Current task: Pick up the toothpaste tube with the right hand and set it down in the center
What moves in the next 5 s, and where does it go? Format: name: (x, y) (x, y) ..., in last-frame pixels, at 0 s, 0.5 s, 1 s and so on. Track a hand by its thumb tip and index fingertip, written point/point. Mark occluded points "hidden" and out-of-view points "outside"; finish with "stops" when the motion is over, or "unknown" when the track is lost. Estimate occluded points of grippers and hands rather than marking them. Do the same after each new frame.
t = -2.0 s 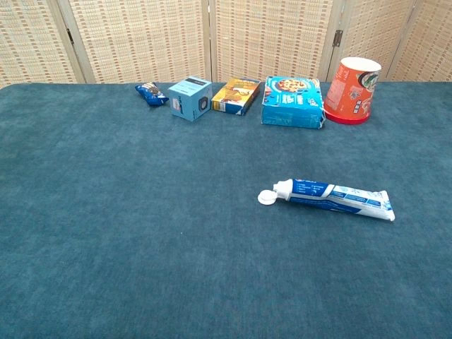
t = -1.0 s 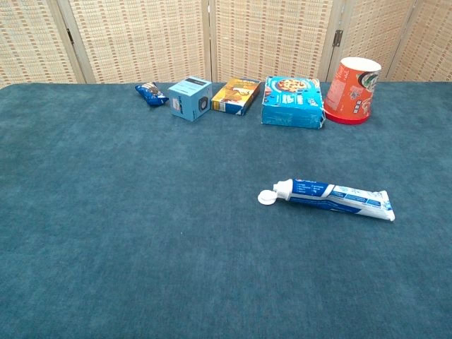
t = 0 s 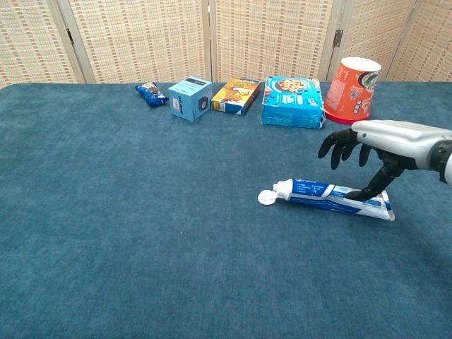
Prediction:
blue and white toothpaste tube: (331, 198) (331, 198) (331, 198) (330, 199) (320, 190) (283, 156) (228, 128) (197, 120) (184, 122) (180, 138) (177, 143)
right robot hand: (346, 196)/(319, 156) (332, 207)/(312, 177) (324, 205)/(309, 181) (320, 204)/(309, 183) (311, 195)/(301, 173) (278, 159)/(270, 134) (225, 129)/(219, 99) (192, 122)/(190, 91) (177, 124)/(176, 93) (177, 141)/(174, 108) (174, 145)/(172, 113)
left robot hand: outside outside outside outside outside outside (36, 99)/(35, 1) (97, 98)/(100, 1) (118, 97)/(120, 1) (121, 87)/(113, 0) (121, 86)/(114, 0)

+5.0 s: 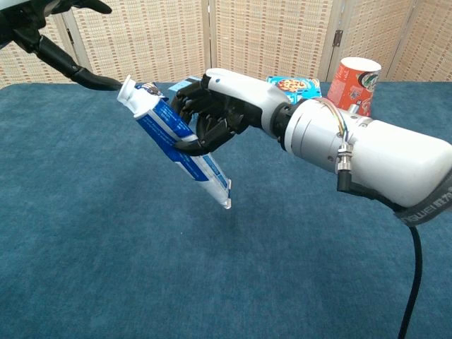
blue and white toothpaste tube: (177, 143) (165, 130) (147, 124) (136, 126) (132, 130) (132, 134) (132, 138) (164, 148) (229, 157) (251, 178) (247, 184)
right robot hand: (174, 145)/(172, 113) (163, 133)/(162, 99) (144, 127)/(145, 93) (132, 128)/(137, 94) (126, 129)/(131, 97) (125, 133)/(130, 101) (125, 138)/(130, 105) (159, 149)/(157, 117) (227, 160)/(216, 129) (266, 155)/(238, 121) (356, 87)/(322, 32)
left robot hand: (121, 86)/(114, 0) (91, 14)/(126, 0) (107, 0)/(151, 0) (136, 3)/(179, 6) (152, 16)/(190, 22) (155, 33)/(191, 37) (157, 41)/(190, 46) (138, 30)/(170, 37) (110, 28)/(140, 35) (86, 39)/(114, 44) (42, 93)/(45, 28)

